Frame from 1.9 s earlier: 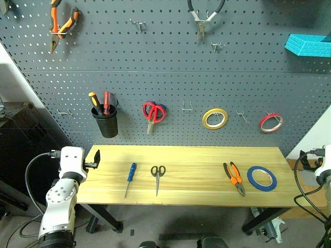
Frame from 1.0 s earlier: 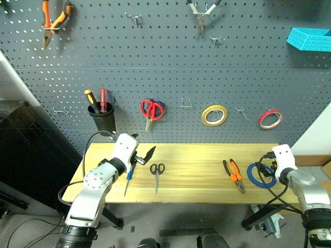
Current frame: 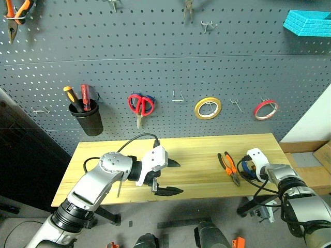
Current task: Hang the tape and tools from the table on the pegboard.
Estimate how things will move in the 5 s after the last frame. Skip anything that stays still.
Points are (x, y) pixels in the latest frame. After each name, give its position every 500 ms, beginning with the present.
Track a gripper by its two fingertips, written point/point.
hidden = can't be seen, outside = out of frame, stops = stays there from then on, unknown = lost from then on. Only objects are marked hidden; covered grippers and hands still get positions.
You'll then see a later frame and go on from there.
blue tape roll: (254, 168) (252, 170) (256, 131) (246, 122) (236, 112) (232, 107) (234, 108) (235, 109) (234, 109) (239, 109) (242, 109)
orange and black pliers: (229, 168) (229, 170) (228, 167) (227, 166) (226, 166) (227, 166) (227, 166) (227, 166) (225, 163) (195, 104) (181, 80)
left gripper: (180, 166)/(184, 191) (183, 153)/(189, 177) (173, 126)/(187, 146) (167, 129)/(179, 148) (160, 132)/(171, 151) (158, 135)/(168, 155) (161, 137)/(171, 157) (164, 139)/(173, 160) (165, 146)/(173, 168) (149, 133)/(163, 150) (139, 116)/(157, 129)
right gripper: (244, 169)/(258, 166) (243, 173)/(250, 171) (238, 142)/(246, 138) (229, 146)/(243, 143) (220, 151)/(239, 148) (215, 159)/(235, 156) (219, 164)/(236, 162) (221, 168)/(237, 166) (223, 168)/(231, 166) (194, 114)/(201, 112) (179, 92)/(185, 90)

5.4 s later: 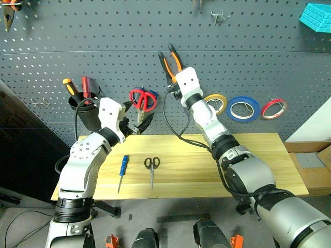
orange and black pliers: (173, 70) (182, 82) (187, 86) (189, 86) (189, 85) (187, 85) (185, 85) (184, 84) stops
small black-handled scissors: (152, 170) (154, 169) (154, 169) (155, 168) (155, 167) (155, 168) (154, 169) (145, 153) (137, 132) (134, 111) (141, 103)
left gripper: (133, 102)/(154, 113) (132, 102)/(152, 113) (129, 131)/(150, 136) (136, 157)/(154, 162) (146, 167)/(162, 169) (146, 169)/(158, 170) (146, 171)/(154, 172) (139, 155)/(144, 155) (132, 135)/(136, 135) (128, 116)/(133, 116) (135, 108)/(140, 109)
right gripper: (171, 84)/(177, 81) (174, 91)/(190, 89) (175, 124)/(193, 113) (173, 170)/(184, 152) (172, 174)/(183, 157) (178, 174)/(188, 157) (183, 174)/(193, 157) (185, 160)/(196, 140) (184, 146)/(197, 124) (183, 134)/(197, 110) (179, 131)/(194, 107)

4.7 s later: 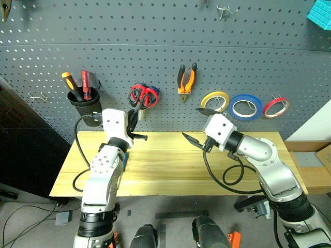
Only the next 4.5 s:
blue tape roll: (245, 107) (245, 107) (242, 106) (244, 104) (246, 101) (249, 101) (248, 105) (244, 111) (235, 109) (233, 112)
orange and black pliers: (186, 82) (186, 82) (183, 82) (183, 79) (184, 75) (187, 74) (188, 79) (187, 86) (178, 86) (177, 90)
small black-handled scissors: (139, 104) (142, 102) (139, 100) (139, 97) (139, 95) (141, 94) (143, 97) (144, 102) (136, 104) (137, 108)
blue screwdriver: (123, 170) hidden (121, 171) (119, 168) (118, 166) (114, 163) (90, 118) (70, 56) (79, 76) (92, 104)
left gripper: (132, 110)/(137, 111) (137, 107)/(142, 109) (118, 134)/(139, 135) (115, 142)/(132, 143) (112, 151)/(126, 152) (113, 154)/(118, 155) (87, 109)/(95, 109) (61, 45)/(73, 45) (64, 53)/(80, 55) (69, 69)/(95, 68)
right gripper: (182, 132)/(195, 109) (178, 130)/(192, 106) (179, 135)/(194, 113) (172, 148)/(184, 125) (165, 161)/(175, 138) (161, 164)/(170, 140) (156, 144)/(166, 120) (153, 125)/(165, 103) (153, 119)/(168, 98) (166, 116)/(182, 98)

